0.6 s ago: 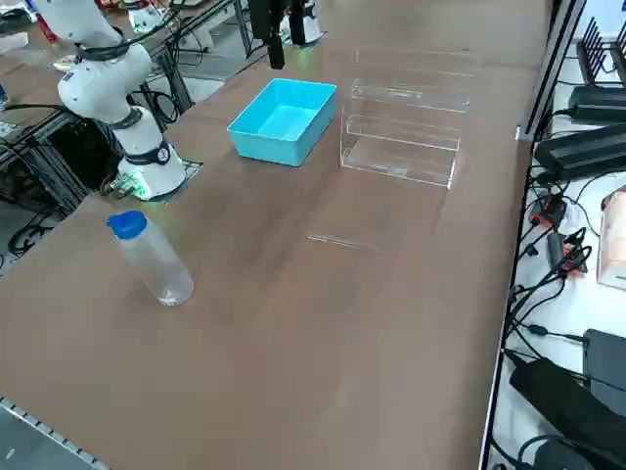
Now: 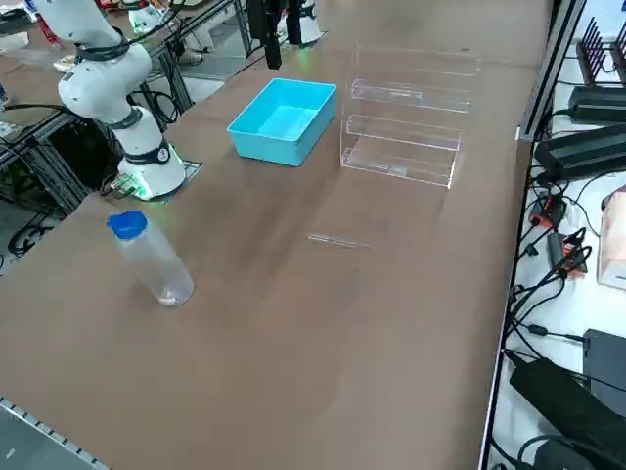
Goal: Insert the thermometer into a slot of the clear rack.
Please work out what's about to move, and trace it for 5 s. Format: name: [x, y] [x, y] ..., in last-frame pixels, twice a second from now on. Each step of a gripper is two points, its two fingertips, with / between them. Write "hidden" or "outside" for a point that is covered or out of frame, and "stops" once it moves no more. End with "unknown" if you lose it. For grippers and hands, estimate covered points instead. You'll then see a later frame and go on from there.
thin clear glass thermometer: [342, 243] [342, 243] [342, 243] [342, 243] [342, 243] [342, 243] [342, 242] [342, 240] [347, 234] [351, 228] [368, 181]
gripper: [274, 67]/[296, 43] [294, 107]/[315, 82] [318, 192]/[336, 166] [335, 238]/[350, 212] [336, 251]/[349, 226] [337, 255]/[348, 234] [338, 255]/[346, 238] [340, 252]/[347, 238] [344, 247]/[347, 242] [351, 236]/[354, 230] [371, 186]/[374, 179]

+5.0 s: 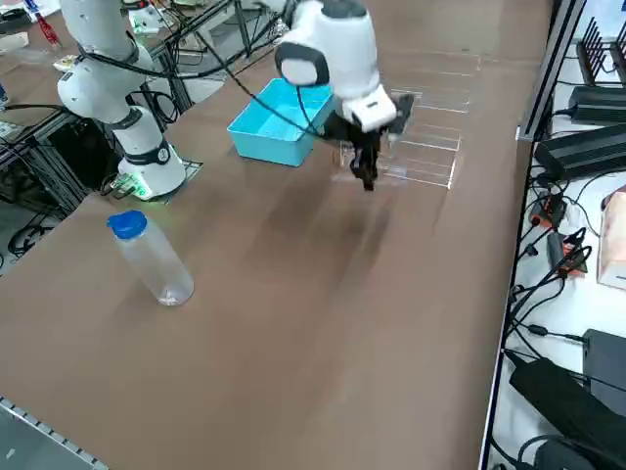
thin clear glass thermometer: [368, 181] [379, 160] [391, 138] [402, 117] [402, 120] [401, 124] [402, 132] stops
gripper: [371, 186]/[374, 179] [391, 142]/[395, 136] [401, 120]/[405, 115] [402, 122]/[406, 117] [402, 124]/[405, 119] [401, 128]/[406, 122] [399, 133]/[407, 122] [398, 136]/[411, 119] [395, 133]/[407, 117] [365, 119]/[378, 100] [316, 88]/[333, 67]

